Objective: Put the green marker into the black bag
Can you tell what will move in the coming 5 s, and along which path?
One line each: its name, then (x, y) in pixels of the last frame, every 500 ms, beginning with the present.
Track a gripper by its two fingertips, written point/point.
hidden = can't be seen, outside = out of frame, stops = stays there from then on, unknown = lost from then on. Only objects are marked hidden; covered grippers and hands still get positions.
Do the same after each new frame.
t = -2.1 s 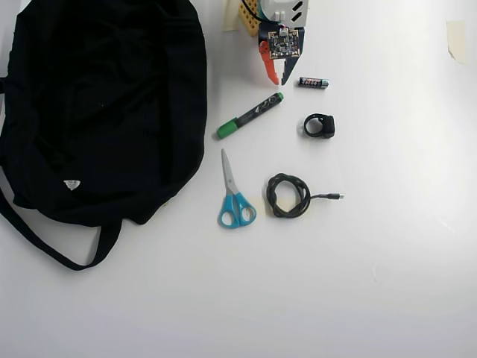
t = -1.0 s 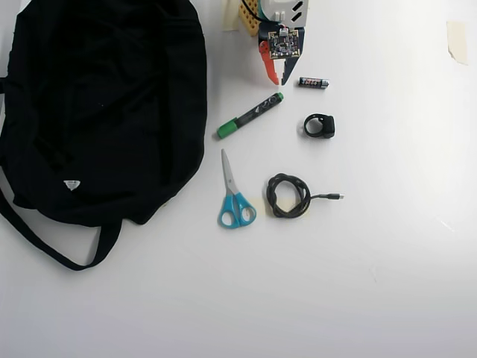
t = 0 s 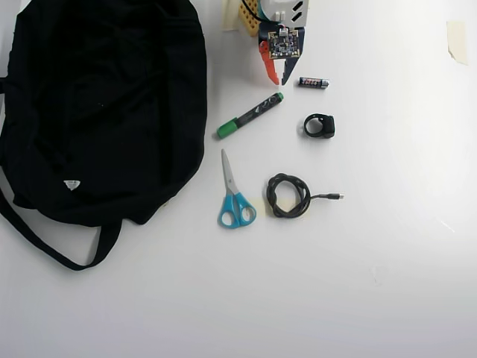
gripper: (285, 85)/(285, 85) (297, 108)/(296, 108) (313, 135)/(313, 135) (315, 173)/(315, 173) (306, 194)/(306, 194) (314, 194)/(314, 194) (293, 149)/(293, 149) (288, 112)/(288, 112) (283, 112)/(283, 112) (265, 104)/(265, 104) (259, 119)/(259, 119)

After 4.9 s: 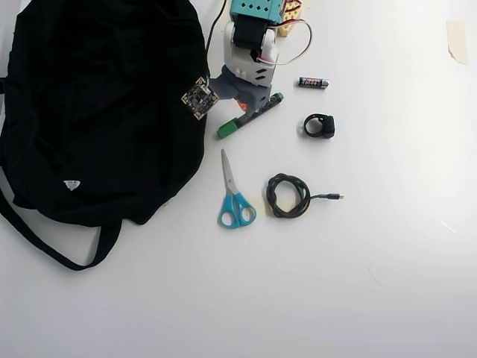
gripper: (259, 118)/(258, 118) (265, 112)/(265, 112) (267, 112)/(266, 112) (269, 109)/(257, 112) (277, 113)/(264, 115) (277, 114)/(257, 117) (277, 125)/(256, 128) (272, 126)/(251, 127) stops

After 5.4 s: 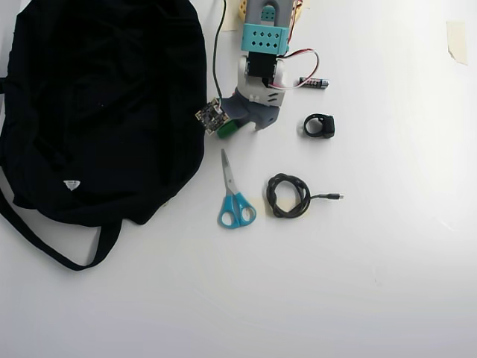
gripper: (269, 130)/(248, 131) (269, 128)/(248, 129) (269, 128)/(248, 129) (267, 128)/(251, 128) (268, 128)/(256, 128) (272, 127)/(260, 127) (272, 124)/(261, 125) (272, 122)/(264, 123) (272, 122)/(267, 122) stops

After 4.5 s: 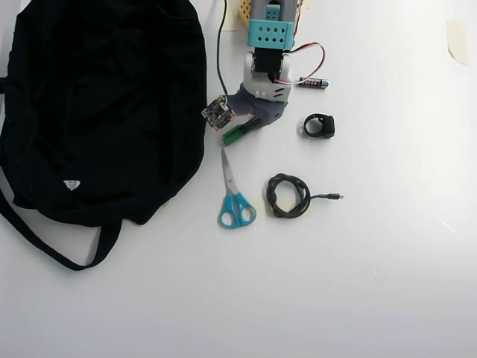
green marker: (255, 122) (255, 122) (256, 116) (257, 108) (225, 87) (171, 58) (116, 29) (116, 63) (116, 77) stops
gripper: (272, 122)/(268, 122) (273, 121)/(268, 121) (273, 118)/(268, 118) (274, 115)/(269, 116) (259, 108)/(254, 109) (221, 104)/(215, 104) (148, 76)/(143, 74) (140, 101)/(124, 92) (273, 121)/(272, 121) (302, 76)/(302, 76) (292, 76)/(292, 76)

